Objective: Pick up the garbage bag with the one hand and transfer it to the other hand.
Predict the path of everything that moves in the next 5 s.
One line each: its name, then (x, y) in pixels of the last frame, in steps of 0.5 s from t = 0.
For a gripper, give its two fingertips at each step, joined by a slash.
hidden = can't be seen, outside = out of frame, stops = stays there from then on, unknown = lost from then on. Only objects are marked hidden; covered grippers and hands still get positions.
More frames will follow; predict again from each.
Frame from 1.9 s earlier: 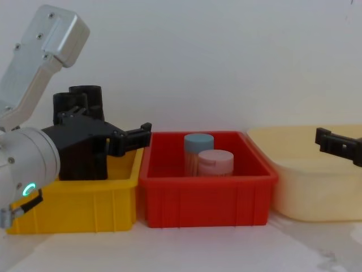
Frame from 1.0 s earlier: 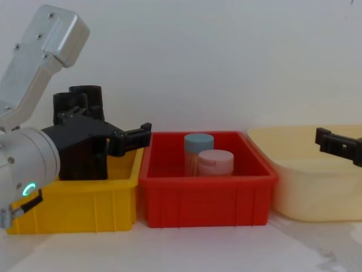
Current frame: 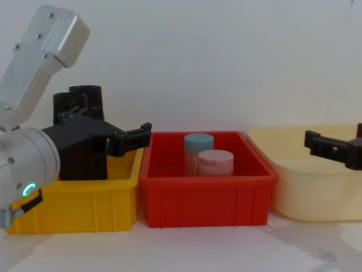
pink-lidded toothpick jar: (215, 180) (215, 180) (215, 180) (215, 180) (215, 180) (215, 180) (216, 179) (222, 165) (246, 112) (290, 90) (316, 99)
robot's right gripper: (307, 136)/(358, 126) (254, 136)/(300, 120) (215, 150)/(258, 129) (201, 153)/(242, 133) (193, 159)/(233, 141) (190, 166)/(229, 148) (196, 166)/(223, 153) (200, 153)/(226, 142) (226, 81)/(254, 73) (280, 42)/(310, 36) (292, 99)/(321, 91)

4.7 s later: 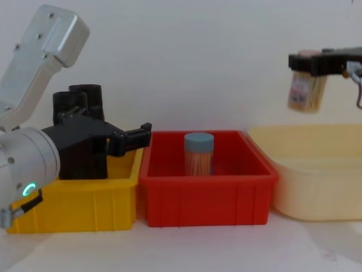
pink-lidded toothpick jar: (308, 82) (321, 111) (334, 140) (348, 169) stops
robot's left gripper: (103, 106)/(151, 124) (103, 106)/(151, 124) (103, 106)/(151, 124) (103, 106)/(151, 124) (104, 105)/(152, 123) (97, 102)/(146, 116) (58, 105)/(111, 116) (29, 107)/(83, 116) (29, 109)/(78, 115) (52, 115)/(94, 118) (71, 121)/(106, 122)
robot's right gripper: (290, 58)/(320, 51) (290, 121)/(321, 110) (286, 144)/(325, 129) (290, 139)/(330, 124) (296, 128)/(338, 116) (298, 124)/(341, 113) stops

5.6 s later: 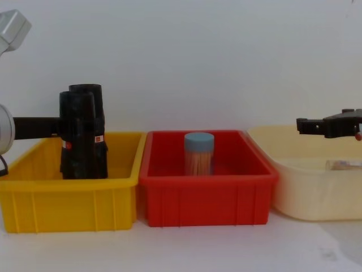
black garbage bag roll: (79, 148) (86, 128) (108, 79) (140, 74) (172, 69) (187, 68) stops
robot's left gripper: (83, 122)/(102, 122) (90, 101)/(105, 101) (112, 52)/(126, 51) (153, 41)/(166, 39) (182, 41)/(195, 38) (192, 41)/(205, 39) (195, 41)/(208, 39) stops
robot's right gripper: (299, 123)/(342, 112) (299, 123)/(342, 112) (299, 123)/(342, 112) (299, 123)/(342, 112) (299, 123)/(342, 112) (283, 116)/(324, 105) (241, 101)/(280, 90) (199, 89)/(236, 80) (175, 93)/(211, 83) (158, 96)/(194, 87) (156, 95)/(183, 88)

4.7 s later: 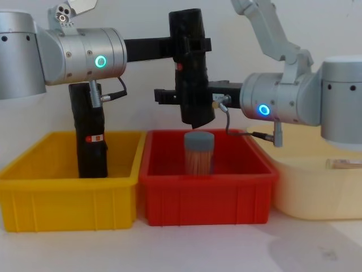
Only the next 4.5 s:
black garbage bag roll: (192, 68) (188, 68) (192, 66) (218, 66) (265, 70) (289, 94) (307, 122) (320, 138) (323, 138) (320, 138)
robot's left gripper: (196, 41)/(209, 39) (196, 41)/(209, 39) (194, 41)/(214, 38) (186, 42)/(221, 37) stops
robot's right gripper: (155, 96)/(190, 87) (158, 95)/(179, 89) (159, 93)/(179, 88) (186, 89)/(206, 84) (238, 93)/(259, 88) (283, 113)/(308, 105) (295, 125)/(333, 111) (301, 127)/(340, 113) (318, 131)/(360, 117) (325, 132)/outside

